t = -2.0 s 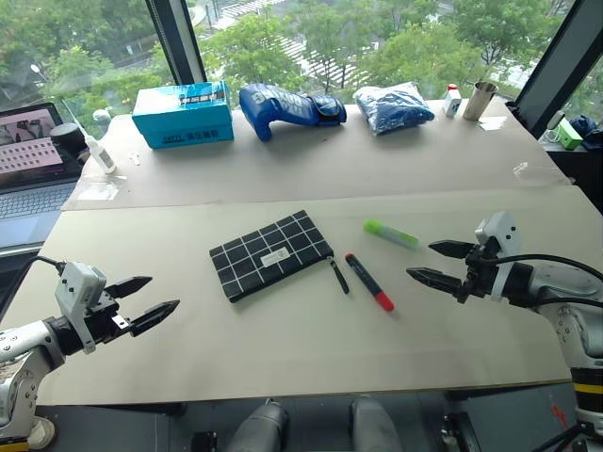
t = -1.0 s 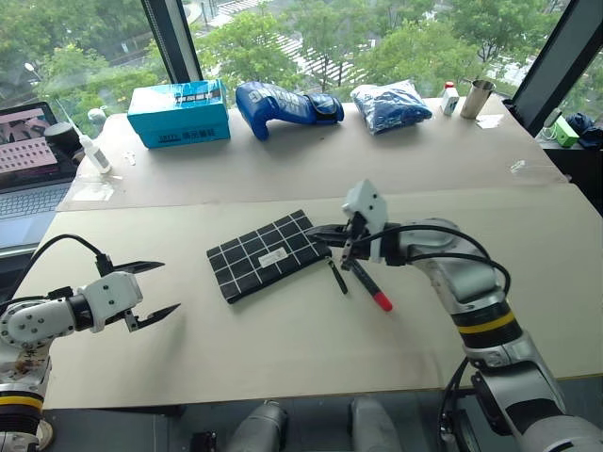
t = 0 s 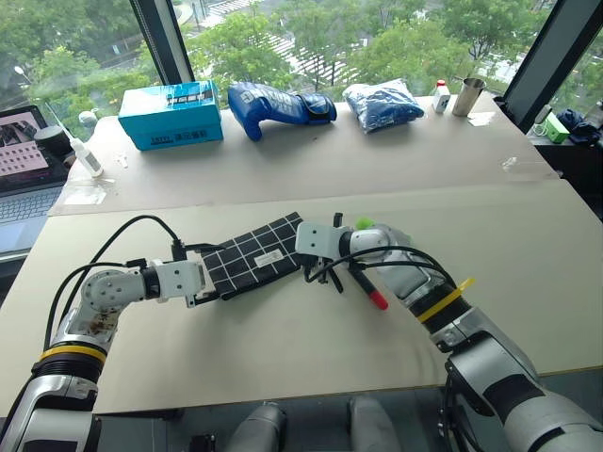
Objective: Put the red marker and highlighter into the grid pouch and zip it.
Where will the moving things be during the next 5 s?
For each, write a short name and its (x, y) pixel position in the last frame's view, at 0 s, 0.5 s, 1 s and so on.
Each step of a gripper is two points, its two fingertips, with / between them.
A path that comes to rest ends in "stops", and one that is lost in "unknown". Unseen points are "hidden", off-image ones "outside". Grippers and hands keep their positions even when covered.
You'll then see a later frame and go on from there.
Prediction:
black grid pouch: (265, 256) (264, 250) (266, 242) (271, 236) (272, 234) (275, 234) (276, 234) (277, 236) (281, 238) stops
left gripper: (226, 248)/(228, 292) (235, 271)/(236, 276) (235, 262)/(236, 266) (236, 252)/(238, 256) (237, 250)/(239, 254) (240, 250)/(242, 253) (241, 252)/(243, 255) (242, 252)/(244, 256) (246, 252)/(248, 256) stops
right gripper: (305, 248)/(306, 255) (309, 226)/(304, 237) (328, 191)/(311, 209) (367, 186)/(340, 208) (343, 223)/(320, 245) (332, 227)/(309, 249) (328, 225)/(319, 232) (321, 232)/(318, 235) (312, 245)/(310, 249) (275, 260)/(272, 264) (330, 240)/(322, 252)

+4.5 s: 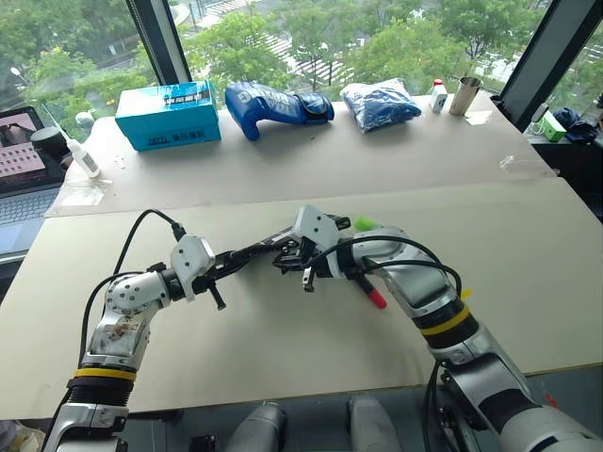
black grid pouch: (285, 240) (283, 237) (281, 234) (282, 234) (283, 234) (282, 234) (285, 252) (285, 242) stops
green highlighter: (382, 232) (382, 232) (382, 232) (381, 232) (378, 227) (368, 206) (362, 234) (357, 232) (358, 238) (329, 254) hidden
left gripper: (251, 251)/(253, 255) (248, 252)/(250, 256) (246, 252)/(248, 256) (247, 251)/(249, 255) (247, 251)/(249, 255) (247, 251)/(249, 255) (254, 277)/(256, 281) (252, 264)/(253, 267) (252, 264)/(253, 267) (256, 270)/(258, 274) (257, 270)/(259, 274)
right gripper: (275, 260)/(272, 264) (330, 240)/(322, 252) (385, 220)/(372, 240) (390, 221)/(376, 239) (386, 225)/(376, 237) (377, 201)/(369, 219) (370, 226)/(367, 244) (365, 223)/(361, 243) (366, 231)/(362, 248) (335, 245)/(335, 261) (311, 241)/(311, 258)

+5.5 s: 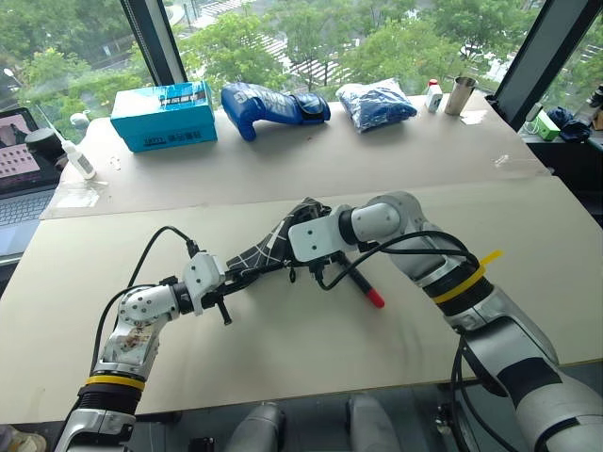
black marker with red cap: (363, 281) (363, 281) (363, 281) (365, 279) (368, 258) (362, 226) (344, 221) (318, 226) hidden hidden hidden
left gripper: (258, 270)/(260, 274) (254, 260)/(256, 263) (253, 256)/(254, 260) (253, 256)/(254, 260) (253, 258)/(255, 261) stops
right gripper: (285, 235)/(287, 254) (337, 209)/(331, 242) (355, 248)/(340, 273) (364, 266)/(351, 283) (366, 250)/(359, 260) (359, 219)/(355, 231) (338, 215)/(338, 227) (310, 220)/(311, 233) (287, 233)/(288, 246) (332, 206)/(328, 244) (301, 281)/(294, 311)

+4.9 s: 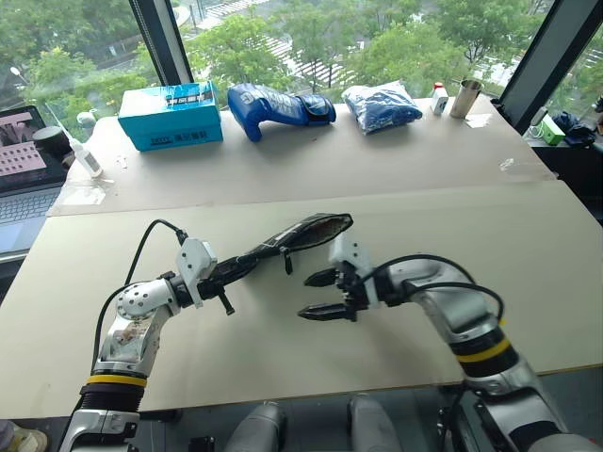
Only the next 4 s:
black grid pouch: (292, 241) (292, 241) (291, 241) (287, 240) (291, 240) (301, 246) (312, 255) (328, 268) (323, 275)
left gripper: (257, 258)/(259, 262) (258, 258)/(260, 262) (258, 259)/(260, 263) (257, 259)/(259, 263) (260, 260)/(262, 264) (265, 265)/(266, 268) (273, 274)/(274, 278) (282, 268)/(282, 273) (229, 265)/(239, 284)
right gripper: (303, 283)/(297, 314) (292, 271)/(283, 300) (285, 254)/(277, 284) (282, 259)/(280, 264) (299, 253)/(297, 258) (377, 242)/(375, 247) (402, 233)/(392, 252) (427, 271)/(417, 297) (438, 265)/(425, 287)

